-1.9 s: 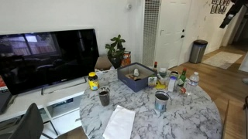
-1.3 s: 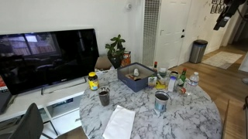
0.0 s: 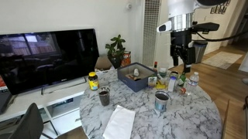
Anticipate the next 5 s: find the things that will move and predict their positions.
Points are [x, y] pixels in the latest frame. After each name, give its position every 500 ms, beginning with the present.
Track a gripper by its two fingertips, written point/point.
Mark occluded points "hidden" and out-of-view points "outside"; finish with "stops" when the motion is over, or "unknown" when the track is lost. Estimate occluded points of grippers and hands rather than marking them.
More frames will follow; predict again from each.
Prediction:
white tub with blue and green stripes: [162, 101] [162, 101] [162, 101] [162, 101] [162, 101] [162, 101] [162, 101] [162, 101] [160, 101] [157, 100] [150, 95]
gripper: [176, 66]/[187, 72] [166, 72]/[168, 77] [160, 80]/[158, 86] [166, 83]/[164, 88] [165, 87]/[163, 92] [161, 92]/[160, 98] [158, 97]/[158, 104] [157, 97]/[156, 104] [158, 100]/[157, 103] [156, 100]/[156, 100] [151, 94]/[151, 95]

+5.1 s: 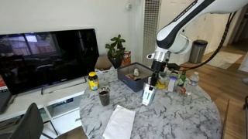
white tub with blue and green stripes: [148, 94] [150, 87] [150, 84] [147, 74] [146, 59] [144, 49] [144, 49] [143, 58] [139, 72] [137, 81] [140, 85]
small red packet: hidden hidden hidden hidden hidden [149, 75] [147, 95] [147, 95] [147, 95] [147, 95] hidden
small red packet: hidden hidden hidden hidden hidden [152, 84] [152, 99] stops
gripper: [151, 91]/[151, 92] [155, 84]/[155, 84] [155, 82]/[155, 82] [155, 69]/[156, 68] [155, 55]/[155, 54] [152, 45]/[153, 44] [153, 48]/[154, 47] [154, 52]/[155, 52] [148, 68]/[148, 68] [143, 80]/[143, 80] [143, 80]/[144, 81]

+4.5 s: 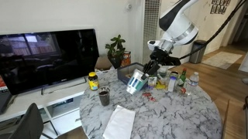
white tub with blue and green stripes: [137, 82] [140, 85] [143, 89] [146, 92] [145, 95] [143, 98] [142, 101] stops
gripper: [142, 80]/[143, 80] [143, 80]/[144, 81] [144, 80]/[144, 81] [151, 93]/[151, 94] [148, 96]/[149, 97] [146, 100]/[147, 101] [145, 103]/[146, 103] [144, 103]/[145, 105] [142, 94]/[147, 102] [147, 76]/[153, 85] [154, 65]/[157, 73]

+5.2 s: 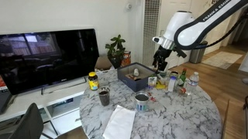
clear plastic container with blue liquid: [163, 70] [163, 70] [163, 70] [163, 70] [163, 70] [163, 70] [163, 70] [163, 70] [164, 68] [164, 67] [164, 58]
gripper: [154, 66]/[157, 74] [157, 58]/[156, 64] [163, 52]/[160, 56] [165, 57]/[160, 59] [167, 57]/[161, 59] [174, 62]/[167, 63] [173, 64]/[164, 64] [170, 65]/[163, 65] [168, 67]/[166, 67] [169, 65]/[169, 65] [171, 56]/[171, 56]

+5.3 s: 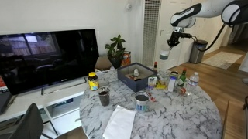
clear plastic container with blue liquid: [165, 53] [165, 52] [167, 60] [168, 64] [169, 78] [168, 93] [169, 97] [171, 99] [172, 101] stops
gripper: [171, 50]/[171, 50] [170, 48]/[170, 48] [170, 56]/[170, 56] [171, 57]/[171, 57] [170, 73]/[170, 73] [166, 86]/[166, 87] [170, 92]/[170, 92] [169, 88]/[171, 91] [165, 74]/[169, 80] [158, 78]/[162, 84] [156, 79]/[160, 86]

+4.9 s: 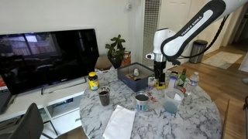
small red packet: [147, 95] [147, 95] [147, 95] hidden hidden hidden hidden [151, 93] [158, 86] [167, 83] [172, 86]
gripper: [156, 79]/[160, 86] [153, 83]/[156, 89] [150, 87]/[152, 93] [150, 92]/[152, 98] [149, 94]/[152, 100] [150, 96]/[151, 98] [151, 97]/[151, 97] [152, 95]/[152, 95] [157, 86]/[157, 86] [168, 83]/[168, 83] [174, 86]/[174, 86]

